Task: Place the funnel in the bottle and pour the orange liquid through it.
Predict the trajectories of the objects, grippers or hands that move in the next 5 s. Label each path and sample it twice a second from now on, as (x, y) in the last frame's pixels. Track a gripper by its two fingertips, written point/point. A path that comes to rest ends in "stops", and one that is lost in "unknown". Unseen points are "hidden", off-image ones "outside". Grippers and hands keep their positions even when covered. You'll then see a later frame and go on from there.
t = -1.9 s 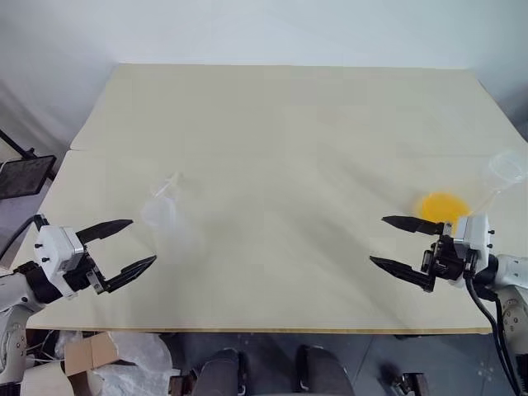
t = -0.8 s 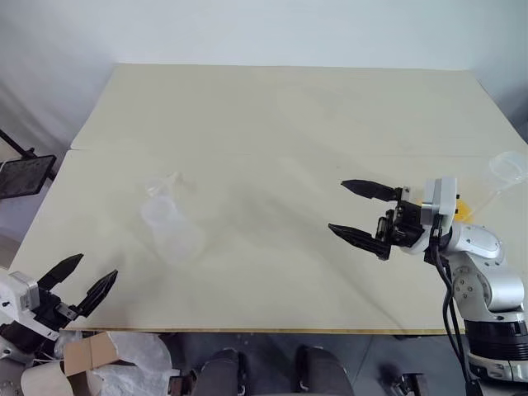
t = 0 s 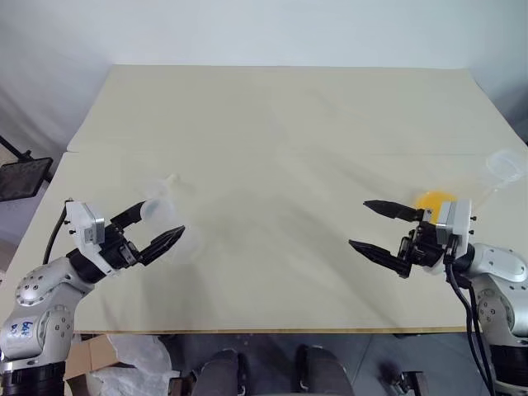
translucent conical flask: (174, 231) (205, 202) (285, 184) (305, 185) stops
small clear funnel: (166, 187) (168, 187) (168, 187) (168, 187) (168, 187) (168, 187) (168, 187) (169, 187) (177, 177) (211, 129) (275, 130)
left gripper: (152, 200)/(186, 226) (188, 174)/(215, 195) (285, 156)/(303, 181) (317, 153)/(334, 190) (273, 170)/(289, 202) (156, 206)/(187, 224) (130, 215)/(164, 226) (162, 187)/(190, 195) (182, 179)/(193, 183) (202, 139)/(207, 142) (260, 132)/(262, 136)
right gripper: (362, 203)/(348, 241) (379, 204)/(358, 240) (418, 213)/(386, 245) (433, 219)/(395, 248) (419, 208)/(383, 239) (365, 198)/(343, 236) (348, 195)/(330, 235) (356, 198)/(336, 236) (373, 199)/(349, 234) (408, 193)/(376, 223) (424, 202)/(387, 227)

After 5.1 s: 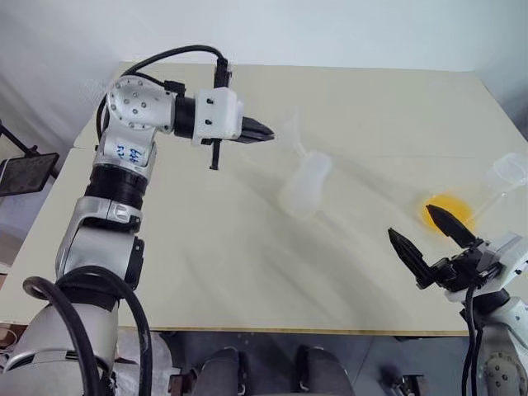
small clear funnel: (289, 133) (298, 125) (305, 138) (314, 153) stops
large clear plastic bottle: (474, 196) (474, 196) (474, 196) (474, 196) (474, 196) (473, 196) (469, 193) (469, 193) (462, 186) (425, 160) (384, 138)
left gripper: (274, 133)/(275, 137) (284, 125)/(283, 130) (292, 130)/(289, 149) (302, 134)/(296, 171) (256, 164)/(261, 200) (230, 186)/(242, 220) (231, 183)/(245, 216) (229, 182)/(244, 215) (229, 178)/(246, 212) (230, 173)/(249, 204) (243, 171)/(264, 199)
right gripper: (427, 205)/(389, 229) (421, 210)/(383, 231) (420, 209)/(381, 230) (418, 209)/(380, 229) (487, 230)/(458, 234) (526, 227)/(499, 221) (526, 183)/(482, 176) (522, 169)/(476, 162) (503, 157)/(467, 156) (463, 127)/(424, 129) (404, 102)/(367, 122)

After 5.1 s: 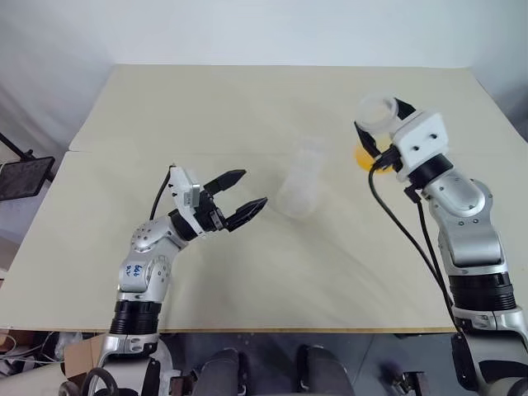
large clear plastic bottle: (375, 134) (374, 122) (378, 108) (376, 101) (374, 100) (375, 99) (375, 98) (377, 95) (376, 92) (371, 93) (371, 92)
left gripper: (247, 171)/(268, 198) (250, 172)/(271, 199) (251, 173)/(273, 199) (253, 173)/(274, 199) (254, 173)/(276, 200) (256, 173)/(278, 199) (258, 173)/(281, 199) stops
right gripper: (391, 97)/(355, 121) (361, 102)/(338, 133) (344, 100)/(331, 135) (338, 101)/(328, 137) (333, 106)/(329, 141) (334, 106)/(329, 142) (332, 107)/(329, 142) (332, 106)/(331, 142) (329, 105)/(329, 141) (325, 108)/(326, 143) (324, 108)/(325, 143)

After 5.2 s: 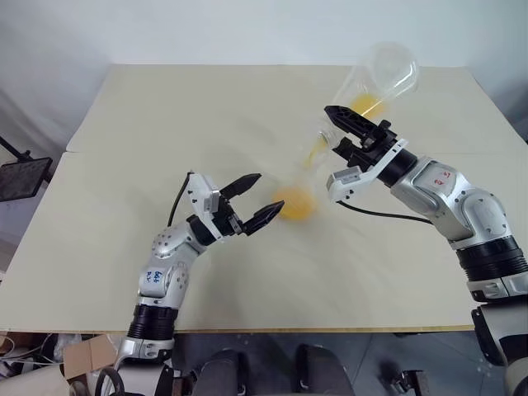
large clear plastic bottle: (370, 92) (370, 92) (371, 91) (375, 85) (377, 81) (378, 80) (380, 78) (373, 92) (395, 126) (439, 166) (457, 180)
right gripper: (323, 108)/(325, 143) (324, 107)/(325, 143) (324, 107)/(325, 142) (325, 103)/(327, 138) (326, 100)/(328, 136) (326, 99)/(329, 136) (328, 99)/(330, 134) (329, 103)/(325, 139) (381, 119)/(365, 144) (468, 139)/(436, 145) (500, 149)/(461, 149)

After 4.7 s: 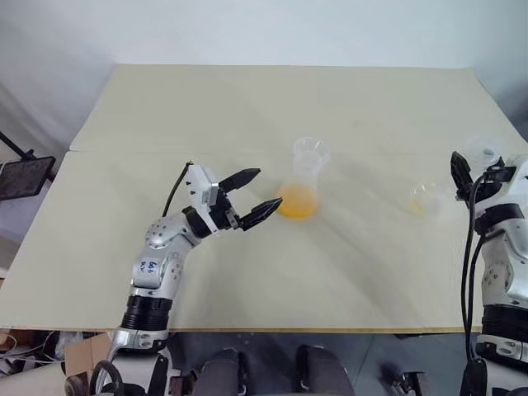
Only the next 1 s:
large clear plastic bottle: (454, 178) (459, 180) (465, 183)
left gripper: (261, 169)/(283, 198) (254, 167)/(277, 196) (248, 165)/(270, 194)
right gripper: (490, 150)/(455, 151) (507, 148)/(466, 148) (525, 146)/(477, 146)

